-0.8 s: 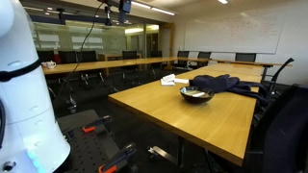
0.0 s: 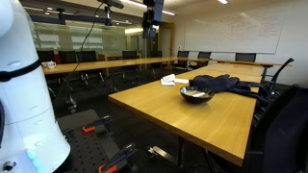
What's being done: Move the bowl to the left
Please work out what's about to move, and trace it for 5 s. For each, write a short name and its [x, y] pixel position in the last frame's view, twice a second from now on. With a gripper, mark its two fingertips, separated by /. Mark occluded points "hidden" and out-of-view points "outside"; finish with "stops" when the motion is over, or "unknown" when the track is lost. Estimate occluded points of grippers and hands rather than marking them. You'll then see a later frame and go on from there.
black bowl: [197, 95] [197, 95] [197, 95] [197, 95] [197, 95] [197, 95] [197, 95] [196, 94] [193, 94] [187, 94] [177, 94]
gripper: [152, 38]/[145, 39] [171, 66]/[163, 59] [185, 86]/[177, 77] [193, 91]/[185, 82] [191, 89]/[183, 79] [202, 94]/[192, 83] [204, 101]/[195, 89] [203, 102]/[198, 96] [202, 100]/[201, 99] [196, 100]/[195, 98] [189, 101]/[188, 100]

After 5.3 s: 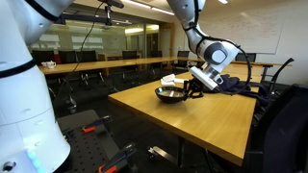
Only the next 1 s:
gripper: [184, 101]/[183, 99] [179, 101]/[178, 100] [184, 97]/[176, 92]

